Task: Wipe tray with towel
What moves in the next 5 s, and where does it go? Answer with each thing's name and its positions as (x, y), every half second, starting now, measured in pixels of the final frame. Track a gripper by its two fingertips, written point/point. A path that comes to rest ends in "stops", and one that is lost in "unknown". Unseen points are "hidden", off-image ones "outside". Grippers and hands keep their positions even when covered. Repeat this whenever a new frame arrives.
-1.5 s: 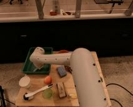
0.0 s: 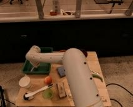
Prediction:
dark gray towel: (34, 69) (38, 68) (42, 67) (38, 68) (37, 68) (40, 68) (39, 67) stops
robot's right gripper: (36, 67)/(35, 67) (43, 68)/(42, 67) (43, 63)/(43, 63) (38, 63)/(37, 62) (38, 67)/(38, 66) (41, 65)/(40, 65) (40, 63)/(39, 62) stops

